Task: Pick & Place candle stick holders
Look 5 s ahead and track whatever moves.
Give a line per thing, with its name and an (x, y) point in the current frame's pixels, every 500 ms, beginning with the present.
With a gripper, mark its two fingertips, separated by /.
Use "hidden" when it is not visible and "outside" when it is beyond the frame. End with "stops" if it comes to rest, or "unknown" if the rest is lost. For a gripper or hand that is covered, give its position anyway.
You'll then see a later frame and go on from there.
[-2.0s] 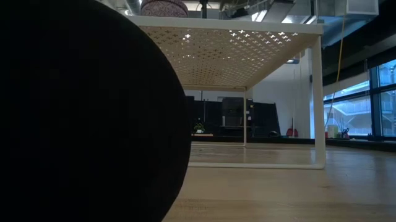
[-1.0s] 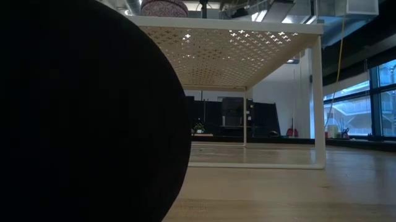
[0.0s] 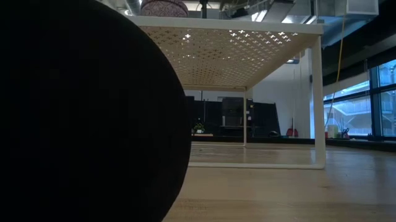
black-and-white patterned candle tin: hidden hidden (268, 3) (266, 6) (266, 9) (264, 10) (261, 10) (259, 11) (258, 12) (258, 12) (254, 17)
right gripper: outside outside outside outside (264, 15)/(257, 18) (262, 14)/(255, 18) (260, 14)/(253, 19) (258, 15)/(251, 19) (257, 14)/(250, 20) (254, 15)/(248, 20) (254, 20)/(247, 23)

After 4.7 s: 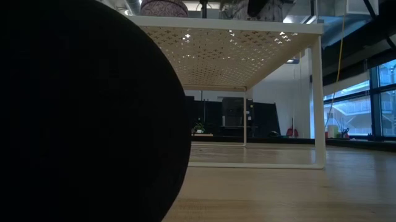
black-and-white patterned candle tin: (257, 12) (252, 20) (254, 16) stops
right gripper: (252, 17)/(247, 21) (256, 23)/(247, 25) (260, 13)/(244, 18) (262, 11)/(244, 15) outside outside outside outside outside outside outside

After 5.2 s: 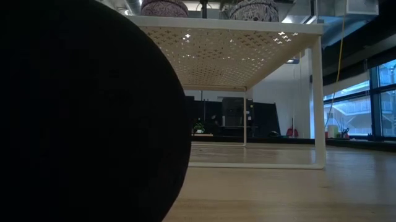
dark round candle tin: (84, 117) (84, 117) (84, 117) (84, 117) (84, 117) (84, 117) (97, 117) (84, 116) (71, 115) (64, 110) (79, 96)
left gripper: outside outside outside (12, 61)/(126, 61) (10, 61)/(126, 61) (12, 71)/(136, 71) (22, 86)/(158, 86) (17, 104)/(150, 104) (9, 117)/(135, 117) (4, 122)/(127, 122) (9, 105)/(152, 105)

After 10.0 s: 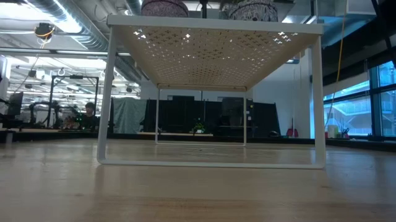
right gripper: outside outside outside outside (219, 15)/(222, 21) (216, 17)/(219, 23) (210, 20)/(213, 26) (206, 22)/(209, 28) stops

